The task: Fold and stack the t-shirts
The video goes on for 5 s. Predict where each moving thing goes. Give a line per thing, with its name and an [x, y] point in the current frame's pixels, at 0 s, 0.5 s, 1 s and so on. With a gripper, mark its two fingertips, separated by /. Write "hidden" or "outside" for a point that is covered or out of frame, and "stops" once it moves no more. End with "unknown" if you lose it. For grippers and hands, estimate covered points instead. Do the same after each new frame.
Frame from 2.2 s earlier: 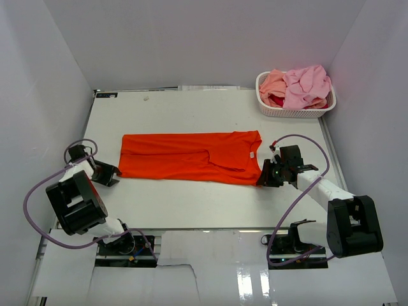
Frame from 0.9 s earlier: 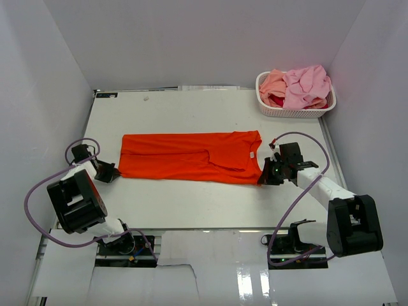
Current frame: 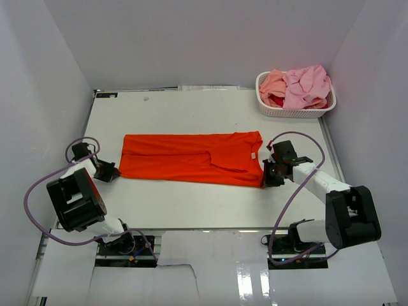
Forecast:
robot's left gripper: [119, 174]/[119, 174] [119, 174]/[119, 174] [119, 175]/[119, 175] [119, 174]/[119, 174] [120, 174]/[120, 173] [118, 177]/[120, 170] [107, 170]/[111, 162] [113, 150]/[125, 137] [131, 143]/[146, 135] [130, 148]/[148, 143] [131, 151]/[149, 147]
robot's right gripper: [262, 186]/[262, 186] [265, 185]/[265, 185] [268, 184]/[268, 184] [266, 184]/[266, 184] [263, 184]/[266, 184] [260, 181]/[269, 182] [254, 172]/[271, 173] [231, 172]/[248, 170] [223, 175]/[240, 171] stops

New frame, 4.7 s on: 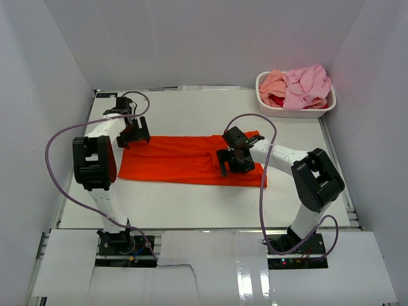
orange-red t-shirt: [194, 160] [194, 160] [194, 160] [194, 158] [192, 157] [189, 157] [185, 158] stops
robot's left gripper: [129, 147]/[147, 142] [131, 151]/[149, 148] [131, 153]/[149, 148] [131, 155]/[149, 149] [129, 162]/[147, 156] [127, 170]/[145, 163] [130, 184]/[148, 175] [134, 181]/[151, 172] [136, 176]/[153, 167] [120, 171]/[135, 158] [124, 176]/[139, 163]
robot's right gripper: [224, 176]/[242, 172] [224, 175]/[241, 171] [224, 173]/[241, 168] [226, 167]/[243, 163] [221, 158]/[237, 152] [217, 147]/[232, 141] [214, 139]/[228, 133] [213, 136]/[228, 130] [219, 131]/[235, 124] [220, 136]/[234, 138] [223, 129]/[236, 134]

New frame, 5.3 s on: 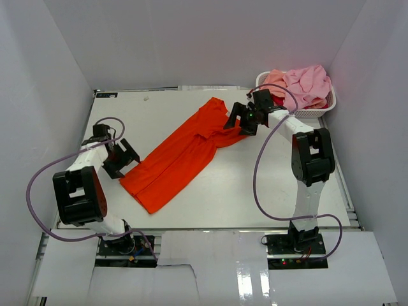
robot's left gripper: [125, 175]/[139, 162] [127, 178]/[141, 166] [127, 179]/[141, 166] [134, 184]/[147, 170] [143, 191]/[157, 177] [147, 196]/[162, 182] [158, 203]/[174, 190] [172, 205]/[189, 194] [178, 207]/[195, 196] [176, 209]/[193, 198] [163, 209]/[179, 196]
robot's right gripper: [225, 128]/[238, 134] [226, 133]/[240, 139] [224, 127]/[237, 132] [221, 120]/[235, 126] [216, 117]/[228, 122] [209, 114]/[221, 119] [204, 111]/[214, 117] [200, 109]/[209, 115] [198, 109]/[207, 115] [199, 109]/[209, 115] [208, 108]/[219, 113]

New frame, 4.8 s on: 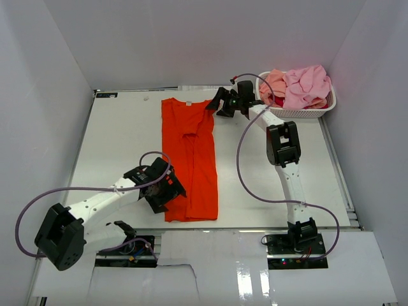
robot's left gripper: [168, 209]/[185, 196] [157, 195]/[173, 182] [160, 168]/[176, 156] [164, 151]/[180, 140] [162, 150]/[178, 140] [162, 152]/[178, 142] [159, 152]/[175, 142] [155, 187]/[172, 177] [159, 197]/[175, 186] [156, 213]/[173, 202] [157, 228]/[175, 217]
robot's right gripper: [206, 108]/[216, 113] [209, 109]/[219, 113] [207, 106]/[216, 109] [201, 102]/[210, 105] [198, 111]/[207, 114] [199, 112]/[209, 114] [204, 111]/[216, 110] [222, 184]/[236, 180] [224, 203]/[236, 199] [218, 215]/[229, 212] [216, 222]/[225, 219]

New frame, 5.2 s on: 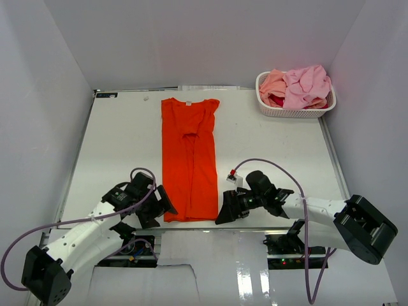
robot's left gripper: [160, 225]/[177, 213] [164, 222]/[179, 212] [167, 221]/[178, 213] [161, 227]/[173, 217] [161, 218]/[171, 208] [166, 212]/[174, 200] [163, 222]/[172, 209] [163, 227]/[172, 215] [163, 226]/[172, 214] stops
robot's right gripper: [215, 222]/[224, 219] [214, 222]/[223, 219] [214, 222]/[223, 220] [212, 221]/[220, 220] [212, 216]/[220, 217] [212, 216]/[221, 217] [212, 216]/[220, 217] [212, 220]/[219, 222] [211, 217]/[217, 219] [211, 217]/[215, 218] [213, 216]/[213, 216]

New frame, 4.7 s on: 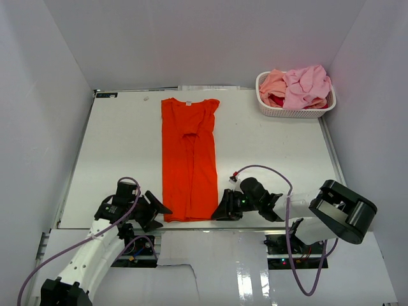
orange-red t-shirt: [189, 159] [189, 159] [189, 159] [189, 159] [189, 159] [189, 159] [189, 157] [189, 154] [189, 152] [189, 148] [189, 145]
robot's left gripper: [162, 224]/[171, 212] [162, 223]/[171, 211] [166, 221]/[171, 214] [168, 220]/[169, 218] [169, 218]/[169, 218] [169, 217]/[169, 217] [169, 209]/[169, 209] [169, 204]/[169, 204] [170, 195]/[170, 195] [169, 180]/[169, 180] [166, 163]/[166, 163]
robot's right gripper: [211, 216]/[215, 218] [213, 216]/[213, 216] [213, 216]/[213, 216] [213, 216]/[213, 216] [213, 216]/[213, 216] [210, 210]/[210, 210] [211, 205]/[211, 205] [212, 200]/[212, 200] [212, 191]/[212, 191] [212, 178]/[212, 178] [212, 167]/[212, 167]

